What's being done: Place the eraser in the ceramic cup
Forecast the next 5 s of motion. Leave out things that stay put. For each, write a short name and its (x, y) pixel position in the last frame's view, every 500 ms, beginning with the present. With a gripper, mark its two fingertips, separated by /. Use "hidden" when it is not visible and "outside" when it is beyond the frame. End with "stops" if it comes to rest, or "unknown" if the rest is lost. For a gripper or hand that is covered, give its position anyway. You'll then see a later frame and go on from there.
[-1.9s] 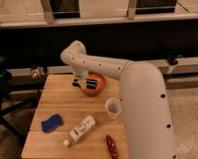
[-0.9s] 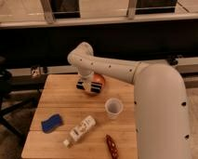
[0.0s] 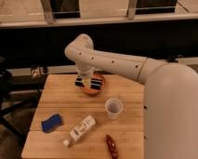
black eraser with white stripes: (88, 83) (95, 84) (99, 86) (102, 88) (106, 90) (106, 91) (105, 90) (109, 90) (112, 92) (115, 94) (117, 95)
robot's right gripper: (89, 90)/(89, 89) (95, 91)/(96, 90) (100, 92)/(100, 91) (104, 95)/(104, 94) (106, 97)/(107, 96) (107, 99)/(107, 98) (105, 98)/(105, 96) (109, 98)/(109, 97) (113, 100)/(113, 99) (114, 102)/(114, 101) (117, 104)/(117, 102)

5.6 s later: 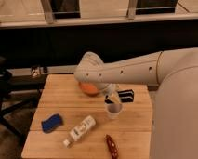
black eraser with white stripes: (119, 97) (120, 99) (120, 100) (121, 101) (121, 103) (121, 104) (120, 104) (118, 105) (117, 105) (118, 105) (119, 104)
robot's right gripper: (119, 105)/(119, 104) (120, 108)/(120, 106) (121, 109)/(121, 108) (121, 109)/(121, 107) (122, 110)/(121, 109) (121, 111)/(121, 110) (121, 112)/(120, 110) (118, 112)/(118, 111) (118, 113)/(117, 111) (120, 112)/(120, 111) (121, 112)/(121, 111)

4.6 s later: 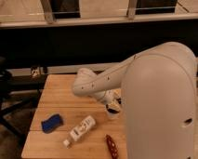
robot's right gripper: (120, 112)/(120, 111) (121, 112)/(121, 111) (121, 111)/(121, 110) (122, 112)/(122, 111) (122, 112)/(122, 111) (123, 115)/(121, 109) (124, 121)/(120, 102) (124, 122)/(120, 101) stops

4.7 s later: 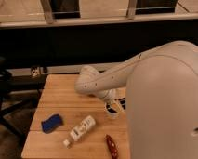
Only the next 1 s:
robot's right gripper: (124, 121)/(120, 101) (123, 121)/(118, 100) (121, 120)/(115, 99)

